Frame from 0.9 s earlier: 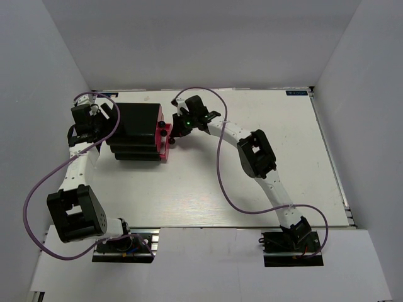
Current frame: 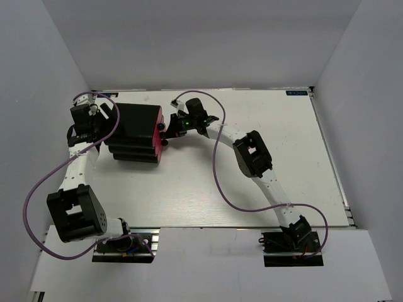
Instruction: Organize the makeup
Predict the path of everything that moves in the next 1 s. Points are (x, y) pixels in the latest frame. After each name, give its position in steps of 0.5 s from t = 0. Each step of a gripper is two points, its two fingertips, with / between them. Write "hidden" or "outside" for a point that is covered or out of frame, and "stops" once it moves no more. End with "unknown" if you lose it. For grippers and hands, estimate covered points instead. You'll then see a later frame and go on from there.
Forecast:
robot's left gripper: (106, 129)/(121, 121) (89, 134)/(104, 120) (110, 116)/(128, 117)
robot's right gripper: (163, 138)/(163, 138) (187, 139)/(195, 135) (224, 143)/(238, 132)

